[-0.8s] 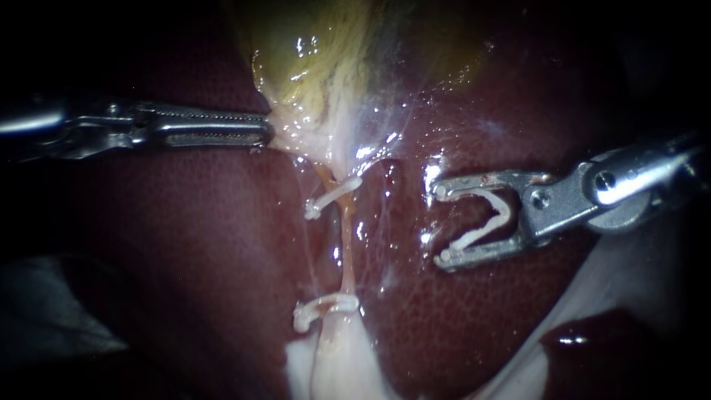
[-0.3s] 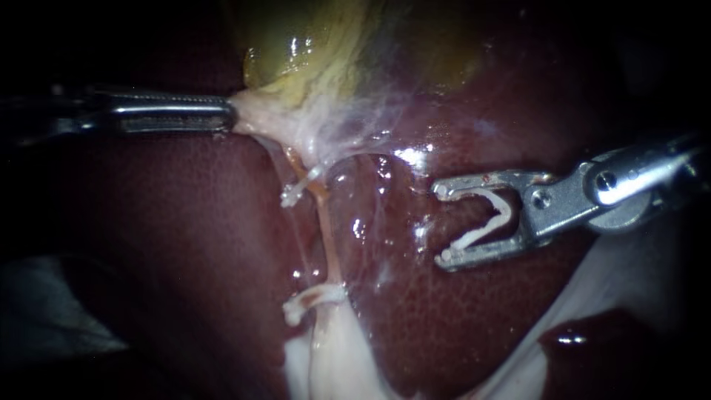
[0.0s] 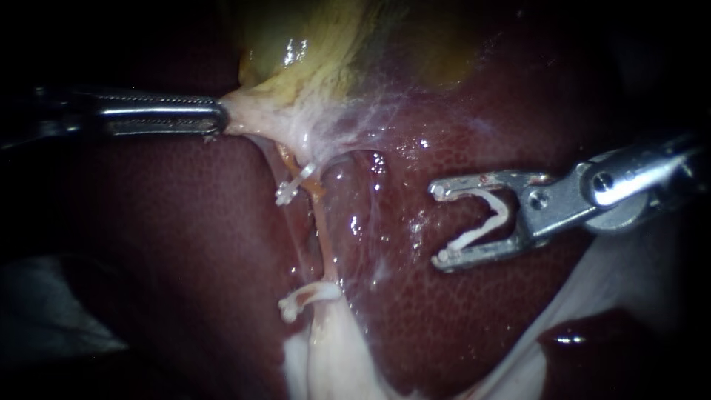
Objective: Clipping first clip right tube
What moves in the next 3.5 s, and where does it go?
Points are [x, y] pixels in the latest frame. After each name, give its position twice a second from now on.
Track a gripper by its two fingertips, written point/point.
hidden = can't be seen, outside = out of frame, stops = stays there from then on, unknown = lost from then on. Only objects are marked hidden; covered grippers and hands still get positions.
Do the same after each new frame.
white surgical clip: [478, 220] [441, 236] [395, 245] [358, 256] [338, 263] [329, 283] [321, 294] [314, 289]
right gripper: [431, 190]/[434, 262] [399, 206]/[400, 274] [358, 221]/[356, 283] [322, 236]/[321, 293] [303, 243]/[303, 297] [290, 265]/[294, 317] [278, 280]/[282, 327] [271, 288]/[275, 307]

